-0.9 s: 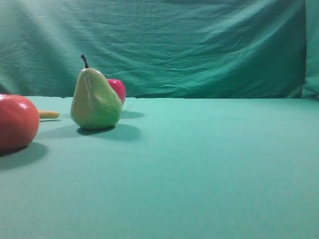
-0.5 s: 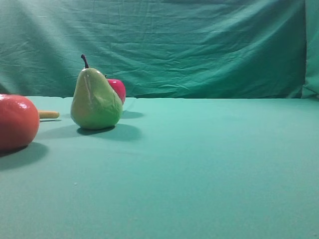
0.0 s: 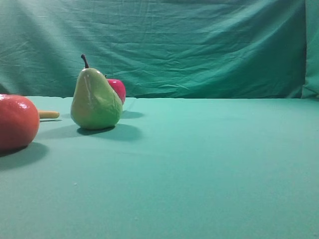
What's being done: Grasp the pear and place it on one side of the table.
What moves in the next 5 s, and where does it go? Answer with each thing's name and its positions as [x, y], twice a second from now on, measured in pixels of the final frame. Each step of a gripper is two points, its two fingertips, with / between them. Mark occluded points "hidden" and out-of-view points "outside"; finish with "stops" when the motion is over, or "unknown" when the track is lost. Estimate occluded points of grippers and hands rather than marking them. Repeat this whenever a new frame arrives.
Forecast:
green pear: [96, 100] [96, 100] [96, 100] [96, 100] [96, 100] [96, 100] [96, 100] [98, 98] [209, 40] [297, 87] [307, 102]
black robot gripper: outside outside outside outside [222, 19]/[232, 20] [115, 48]/[162, 48] [69, 94]/[127, 86] [73, 115]/[122, 102] [186, 54]/[235, 46] [278, 102]/[311, 97] [285, 98]/[318, 94]

